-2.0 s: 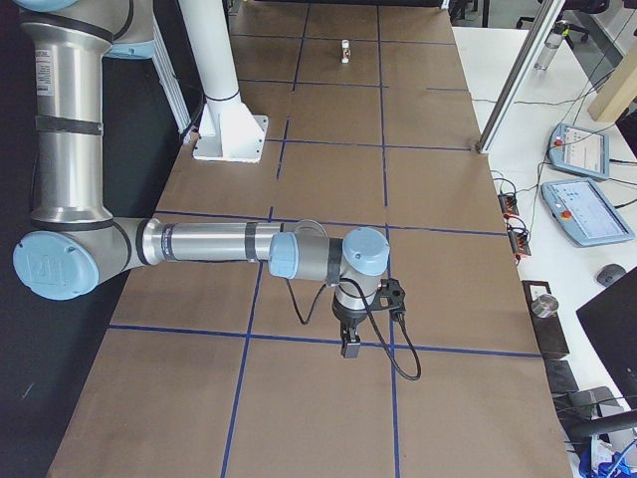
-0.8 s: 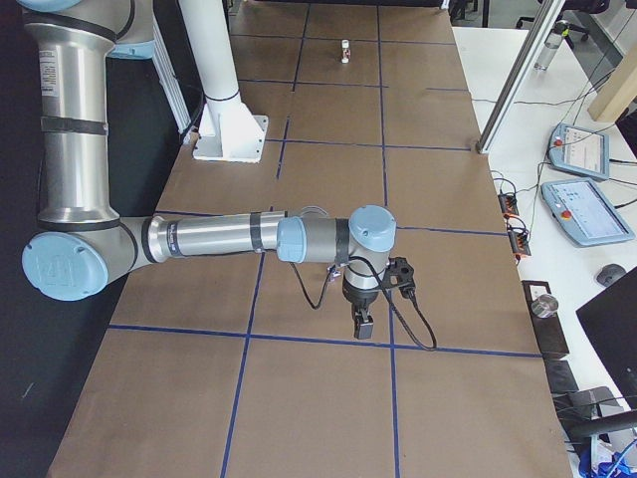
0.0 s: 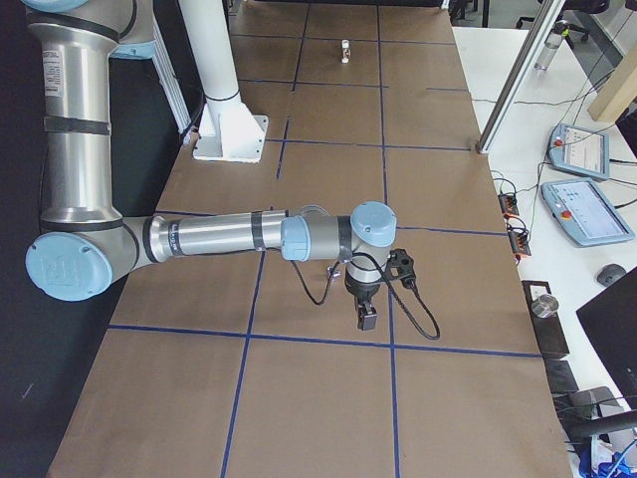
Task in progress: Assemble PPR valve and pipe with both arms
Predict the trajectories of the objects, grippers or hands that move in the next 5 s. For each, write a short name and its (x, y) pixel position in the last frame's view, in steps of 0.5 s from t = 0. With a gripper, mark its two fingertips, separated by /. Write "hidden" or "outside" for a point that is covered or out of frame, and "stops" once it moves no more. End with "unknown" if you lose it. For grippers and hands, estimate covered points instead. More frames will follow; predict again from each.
white PPR valve: (345, 51) (345, 51) (345, 51) (345, 51) (345, 51) (345, 51) (345, 50) (346, 58) (347, 85) (349, 112) (350, 132)
robot's left gripper: outside/(367, 6) (362, 18)/(359, 26) (351, 32)/(349, 41) (350, 36)/(347, 45) (349, 39)/(346, 48) (348, 41)/(345, 49) (347, 45)/(346, 49) (348, 38)/(347, 42) (342, 62)/(342, 67) (346, 99)/(347, 104) (350, 124)/(351, 130)

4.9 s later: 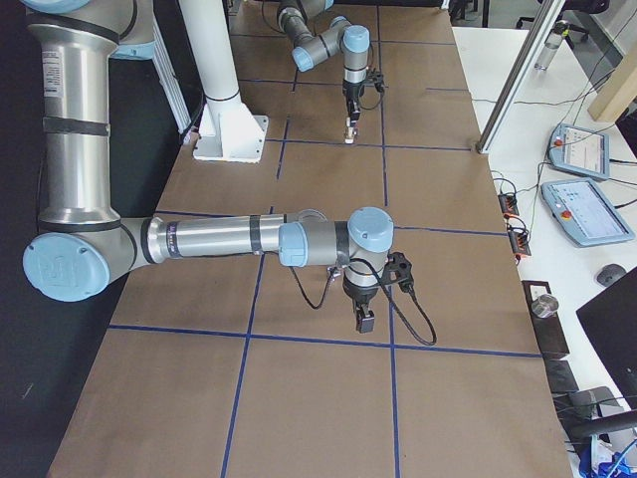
robot's left gripper: (350, 120)/(352, 126) (348, 128)/(349, 133) (349, 127)/(350, 132) (349, 125)/(350, 131) (349, 118)/(352, 130) (351, 99)/(352, 111) (361, 62)/(356, 72) (371, 14)/(364, 23) outside stops
robot's right gripper: (351, 295)/(360, 327) (352, 295)/(361, 328) (353, 295)/(362, 328) (353, 295)/(362, 328) (353, 295)/(362, 328) (354, 295)/(363, 327) (355, 290)/(363, 322) (357, 282)/(365, 313) (362, 263)/(369, 293) (355, 248)/(360, 275) (337, 252)/(341, 278)

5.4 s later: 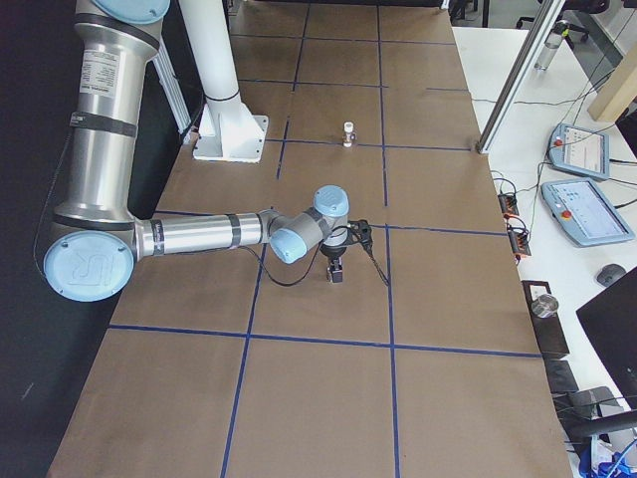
small metal pipe fitting: (332, 273) (335, 268) (337, 262) (340, 245) (344, 202) (349, 159) (352, 125) (352, 114) (352, 112) (351, 115) (350, 118)
robot's right gripper: (332, 255)/(336, 280) (331, 261)/(335, 282) (331, 268)/(333, 276) (342, 237)/(343, 244) (354, 184)/(357, 190) (356, 144)/(360, 149) (348, 119)/(352, 123) (350, 105)/(354, 109) (347, 108)/(351, 111) (347, 111)/(350, 115) (348, 113)/(351, 117)

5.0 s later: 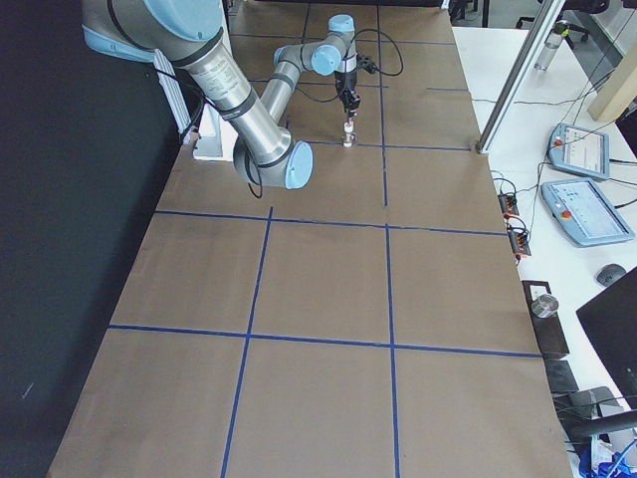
robot's right gripper: (348, 114)/(351, 117) (347, 114)/(351, 118) (346, 115)/(350, 119) (345, 117)/(349, 120) (345, 119)/(349, 123) (343, 114)/(353, 123) (356, 109)/(367, 122) (387, 122)/(396, 139) (417, 181)/(433, 201) (411, 259)/(433, 285) (379, 310)/(394, 345)

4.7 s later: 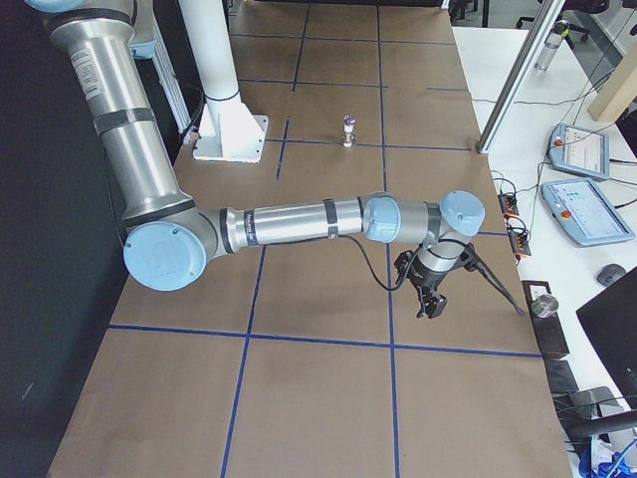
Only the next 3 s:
robot's right gripper: (399, 284)/(419, 314) (363, 321)/(375, 357) (350, 320)/(358, 356) (348, 317)/(356, 353) stops

